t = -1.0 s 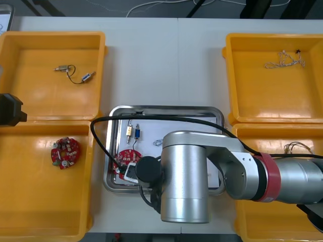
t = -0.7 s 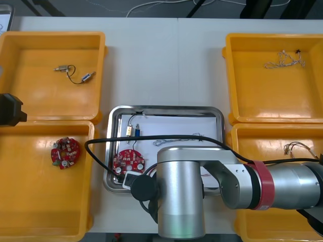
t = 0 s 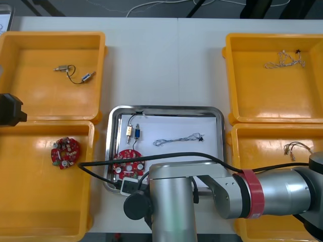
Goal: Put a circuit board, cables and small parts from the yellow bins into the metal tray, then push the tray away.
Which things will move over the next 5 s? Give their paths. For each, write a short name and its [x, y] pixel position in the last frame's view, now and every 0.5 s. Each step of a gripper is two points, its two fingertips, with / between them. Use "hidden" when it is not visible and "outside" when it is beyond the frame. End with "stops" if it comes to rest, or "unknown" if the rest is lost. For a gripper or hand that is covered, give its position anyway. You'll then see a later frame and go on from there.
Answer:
metal tray: [165, 150] [165, 148] [161, 136] [161, 122] [161, 105] [162, 87] [165, 71] [165, 55] [165, 51] stops
robot's right gripper: [160, 201]/[164, 183] [161, 193]/[161, 188] [155, 178]/[155, 173] [158, 163]/[159, 158] [156, 143]/[156, 139] [159, 124]/[159, 120] [165, 104]/[165, 101] [165, 87]/[165, 84] [163, 81]/[163, 78] [162, 88]/[162, 73] [163, 95]/[163, 79]

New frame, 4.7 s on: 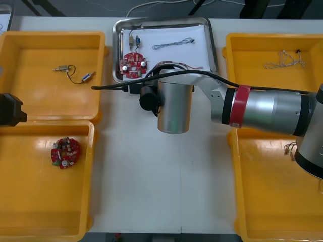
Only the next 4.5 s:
robot's right gripper: [161, 91]/[161, 76] [167, 98]/[169, 81] [187, 97]/[197, 82] [220, 106]/[236, 97] [253, 117]/[272, 113] [273, 127]/[293, 127] [291, 135]/[311, 138] [299, 142]/[319, 143] [303, 148]/[322, 149] [303, 147]/outside

